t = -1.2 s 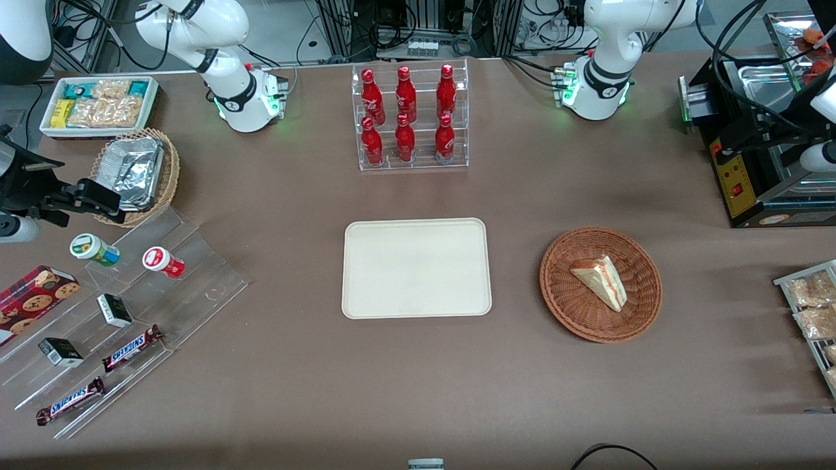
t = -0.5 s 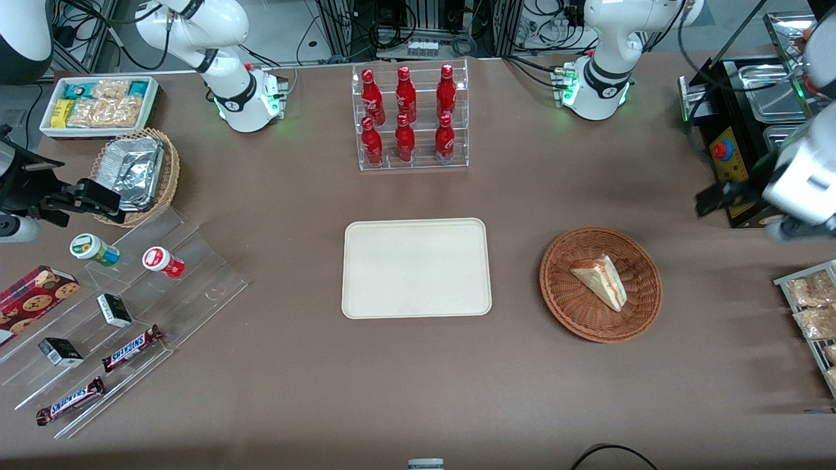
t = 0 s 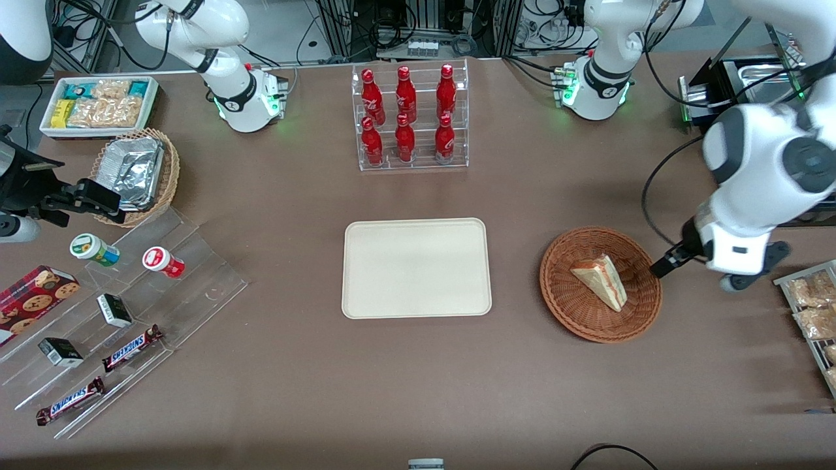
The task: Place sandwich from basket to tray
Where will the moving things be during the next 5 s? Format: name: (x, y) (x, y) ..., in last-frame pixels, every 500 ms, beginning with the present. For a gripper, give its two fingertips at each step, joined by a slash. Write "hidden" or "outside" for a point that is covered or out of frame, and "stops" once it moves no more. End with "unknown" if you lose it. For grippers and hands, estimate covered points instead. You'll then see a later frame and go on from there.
triangular sandwich: (602, 281) (602, 281) (602, 281) (563, 274) (523, 268) (454, 264) (413, 267) (406, 267) stops
gripper: (654, 273)/(684, 249) (604, 288)/(628, 263) (591, 286)/(614, 263) (598, 279)/(608, 270) (569, 248)/(575, 245) (450, 239)/(456, 238) (409, 249)/(414, 249) (404, 254)/(410, 254) (404, 249)/(437, 246) (491, 232)/(536, 220) (619, 221)/(671, 211)

